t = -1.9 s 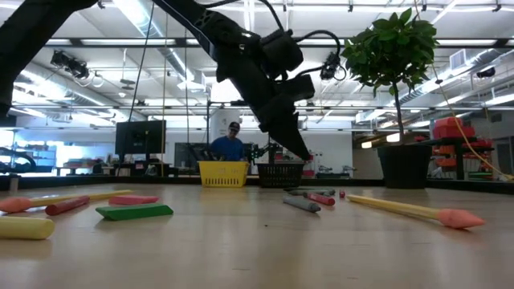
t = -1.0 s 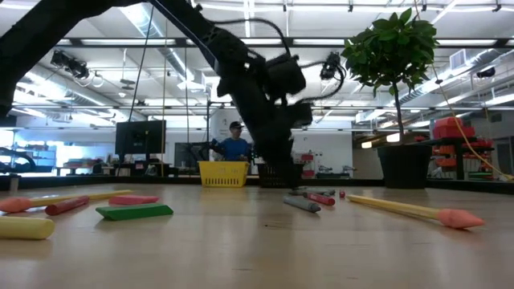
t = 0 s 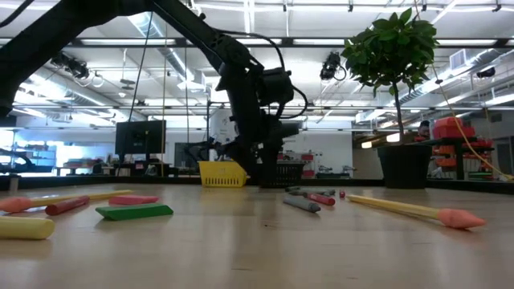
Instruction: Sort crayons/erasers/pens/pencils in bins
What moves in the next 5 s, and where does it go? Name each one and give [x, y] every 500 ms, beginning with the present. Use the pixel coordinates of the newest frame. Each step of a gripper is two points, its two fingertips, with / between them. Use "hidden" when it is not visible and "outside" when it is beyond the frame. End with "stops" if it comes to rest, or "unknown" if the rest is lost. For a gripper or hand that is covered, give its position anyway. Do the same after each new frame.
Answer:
robot's left gripper: [261, 182]/[276, 179] [286, 186]/[306, 181] [284, 192]/[301, 188] [284, 193]/[288, 193] [286, 184]/[287, 184] [312, 120]/[313, 120] [301, 89]/[301, 88] [284, 110]/[288, 106] [281, 151]/[296, 143] [280, 172]/[294, 166] [284, 163]/[297, 156]
robot's right gripper: outside outside outside outside outside outside/[404, 1] [406, 4]/[406, 7] [392, 14]/[393, 16] [389, 22]/[390, 24] [402, 16]/[404, 19] outside

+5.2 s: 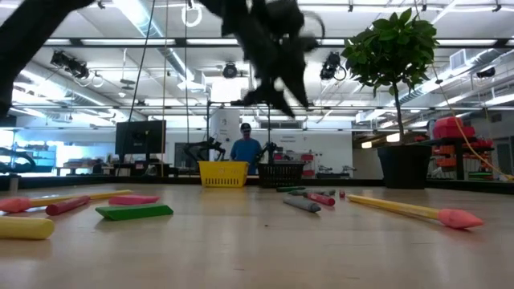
robot's left gripper: [296, 115]/[308, 105] outside outside outside outside outside outside outside outside outside outside
robot's right gripper: outside outside outside outside outside outside outside outside outside outside [333, 13]/[336, 21]

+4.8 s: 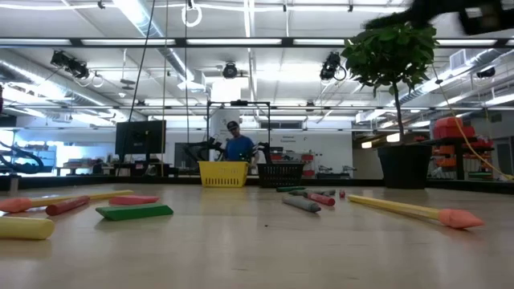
dark gray crayon: [371, 31] [284, 33] [262, 26] [265, 31] [267, 36] [267, 40] [258, 44] [249, 48] [241, 72] [233, 109] [229, 132]
robot's left gripper: outside outside outside [266, 17]/outside [259, 26]/[275, 6] [249, 30]/[266, 12] [259, 35]/[274, 20] [267, 28]/[269, 25] [244, 56]/[246, 54] [246, 109]/[248, 109] [240, 138]/[242, 138]
robot's right gripper: [410, 19]/[414, 27] [277, 28]/[279, 34] [259, 19]/[261, 24] [261, 23]/[263, 28] [263, 28]/[265, 33] [264, 30]/[265, 34] [261, 19]/[262, 23] [261, 21]/[263, 26] [262, 25]/[266, 36] [261, 13]/[264, 28] [264, 19]/[267, 34]

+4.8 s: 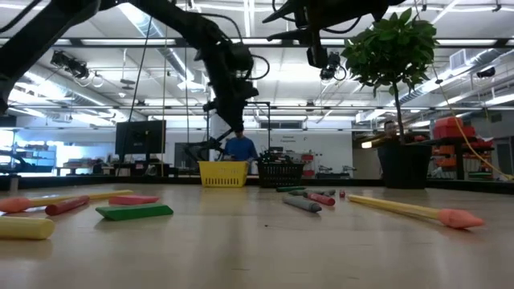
robot's left gripper: [240, 131]/[242, 131] [243, 141]/[245, 141] [235, 154]/[237, 154] [236, 144]/[244, 141] [218, 122]/[225, 114] [201, 152]/[207, 147] [200, 157]/[205, 154] [195, 158]/[199, 156] [194, 158]/[198, 158] [192, 159]/[197, 158] [187, 136]/[192, 133]

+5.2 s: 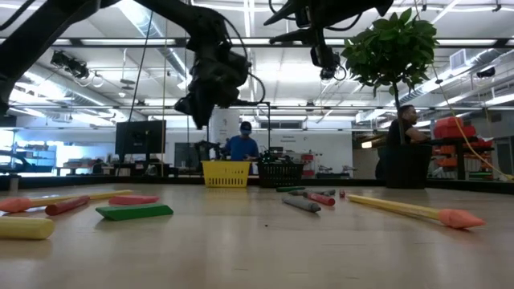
robot's left gripper: [200, 128]/[205, 125] [225, 138]/[232, 135] [215, 160]/[223, 159] [209, 161]/[217, 161] [222, 151]/[229, 151] [221, 151]/[226, 151] [223, 160]/[227, 161] [211, 162]/[216, 163] [201, 175]/[206, 177] [206, 154]/[211, 154] [210, 145]/[213, 144]
robot's right gripper: [265, 23]/[270, 37] [280, 52]/[287, 65] [280, 53]/[288, 66] [280, 53]/[288, 66] [281, 53]/[287, 66] [281, 50]/[288, 63] [281, 47]/[288, 61] stops

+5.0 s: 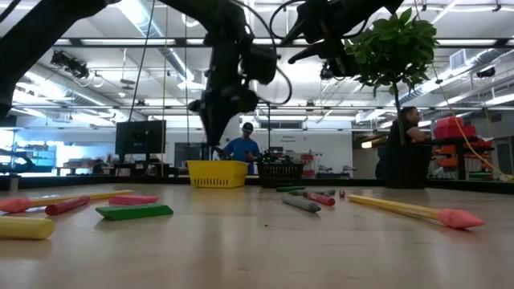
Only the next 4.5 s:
robot's left gripper: [210, 145]/[213, 144] [194, 170]/[196, 170] [213, 173]/[215, 173] [226, 172]/[228, 172] [225, 172]/[227, 171] [241, 137]/[242, 137] [229, 117]/[231, 117] [210, 74]/[211, 74] [194, 41]/[194, 40] [179, 8]/[179, 7]
robot's right gripper: [281, 44]/[288, 58] [282, 45]/[289, 58] [282, 47]/[289, 60] [282, 47]/[289, 61] [282, 47]/[289, 61] [289, 61]/[298, 73] [306, 81]/[317, 91] [324, 118]/[334, 123] [296, 125]/[302, 128] [268, 109]/[274, 113]

